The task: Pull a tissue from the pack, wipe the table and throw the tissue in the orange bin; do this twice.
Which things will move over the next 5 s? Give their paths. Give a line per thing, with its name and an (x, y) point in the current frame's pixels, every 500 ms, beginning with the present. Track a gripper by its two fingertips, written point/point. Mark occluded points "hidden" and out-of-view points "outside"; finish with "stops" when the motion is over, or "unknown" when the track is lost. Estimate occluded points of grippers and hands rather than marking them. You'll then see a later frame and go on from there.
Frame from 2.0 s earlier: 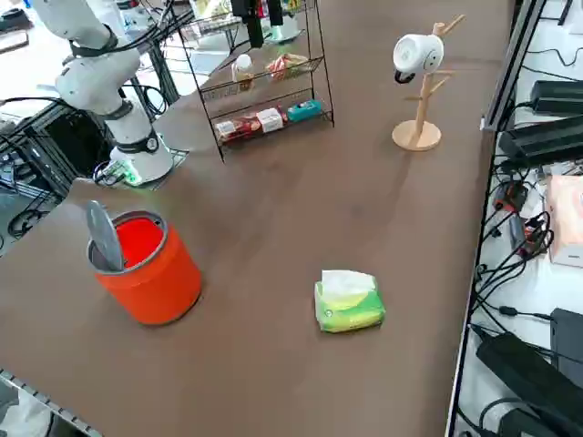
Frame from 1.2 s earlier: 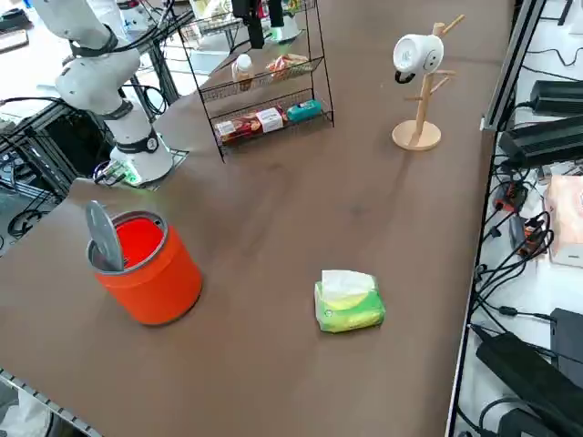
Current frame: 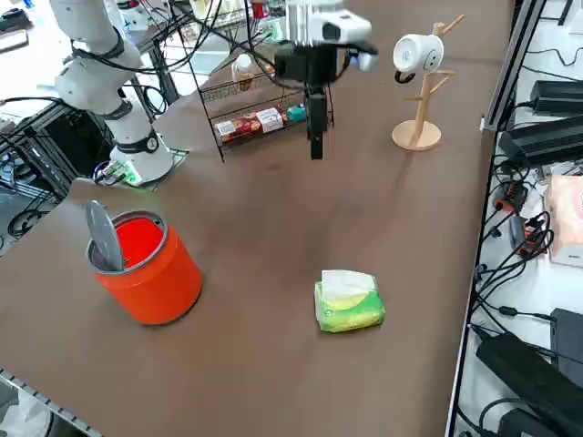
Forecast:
white tissue: (347, 283) (347, 283) (347, 283) (347, 283) (347, 283) (347, 283) (347, 284) (347, 284) (348, 284) (346, 280) (341, 270)
gripper: (317, 159)/(313, 141) (342, 216)/(326, 197) (353, 255)/(336, 236) (350, 270)/(336, 253) (347, 280)/(334, 264) (348, 281)/(336, 266) (351, 285)/(339, 272) (349, 287)/(340, 276) (347, 285)/(344, 281) (350, 280)/(350, 280) (331, 252)/(331, 252)

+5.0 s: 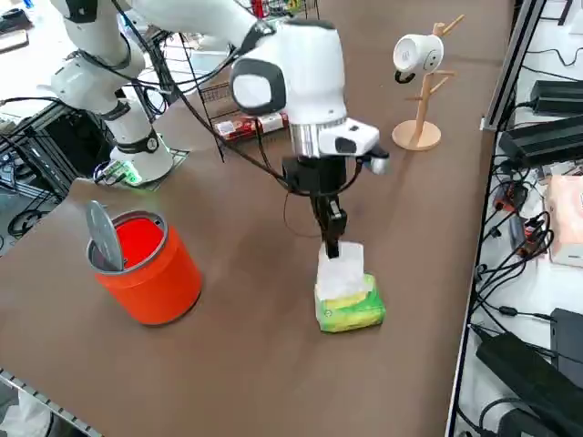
white tissue: (341, 270) (323, 231) (306, 192) (293, 168) (286, 157) (278, 146) (273, 141) (271, 142) (269, 143) (268, 147) (267, 152)
gripper: (331, 252)/(331, 252) (312, 191)/(311, 191) (294, 159)/(294, 159) (278, 136)/(278, 135) (280, 122)/(280, 122) (276, 124)/(277, 123) (279, 116)/(279, 116) (272, 119)/(273, 119) (267, 124)/(267, 124) (264, 127)/(264, 126) (266, 134)/(266, 134)

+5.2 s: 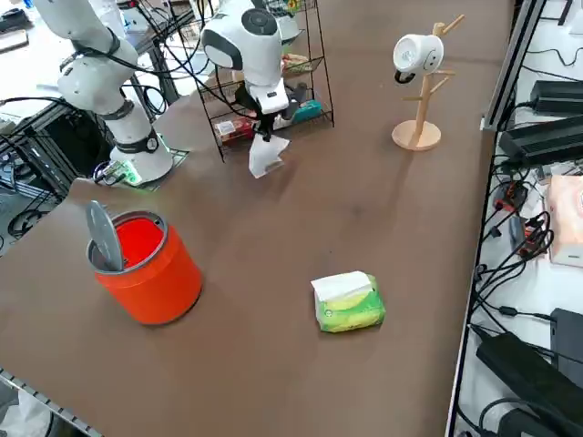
white tissue: (267, 154) (269, 157) (270, 161) stops
gripper: (268, 138)/(268, 138) (272, 144)/(272, 144) (273, 152)/(273, 152) (276, 160)/(276, 160) (275, 164)/(276, 164) (275, 165)/(275, 165) (274, 164)/(274, 164) (274, 163)/(274, 162) (276, 158)/(276, 158) (275, 161)/(275, 161) (275, 164)/(275, 164)

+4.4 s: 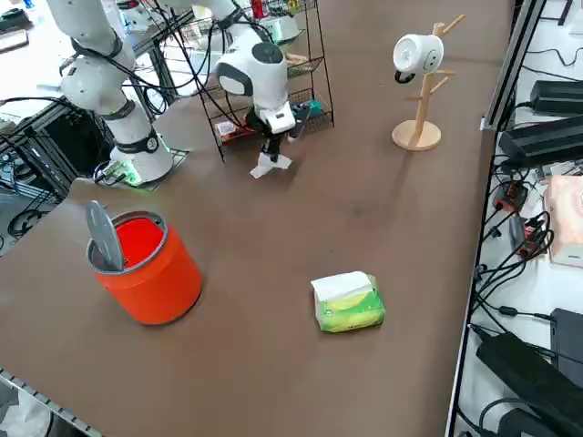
white tissue: (270, 164) (269, 165) (269, 166) (271, 164) (272, 163) (272, 164) (272, 161) (270, 156) (258, 150) (237, 147) (200, 155)
gripper: (276, 159)/(276, 159) (274, 164)/(275, 164) (275, 164)/(275, 164) (276, 163)/(276, 162) (286, 156)/(286, 155) (288, 159)/(289, 158) (286, 157)/(286, 156) (277, 143)/(277, 143) (260, 120)/(261, 120) (232, 120)/(232, 119) (187, 125)/(187, 124)

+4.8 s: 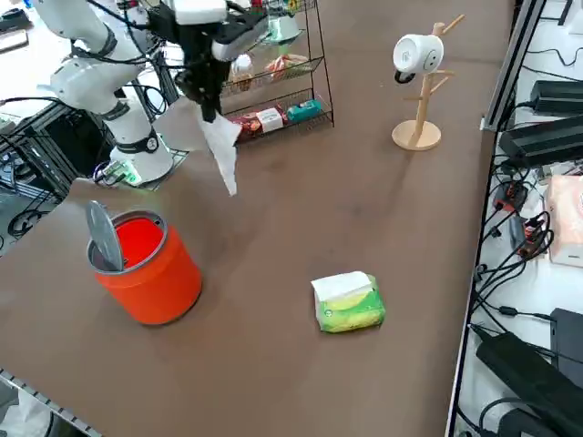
white tissue: (221, 146) (179, 164) (138, 182) (118, 198) (120, 210) (121, 217) hidden hidden hidden hidden hidden
gripper: (212, 118)/(212, 117) (160, 133)/(161, 132) (112, 151)/(113, 150) (99, 158)/(100, 158) (100, 179)/(101, 178) (113, 195)/(115, 194) (123, 211)/(127, 207) (117, 223)/(138, 202) (134, 219)/(162, 186) (195, 217)/(215, 184) (270, 233)/(276, 203)

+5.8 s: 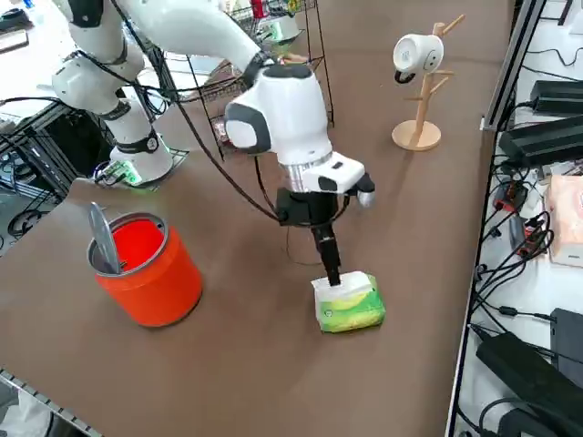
gripper: (333, 282)/(325, 258) (356, 283)/(347, 260) (360, 281)/(350, 259) (360, 294)/(351, 271) (361, 296)/(353, 273) (360, 297)/(353, 276) (358, 296)/(353, 279) (356, 291)/(354, 285) (357, 290)/(355, 285) stops

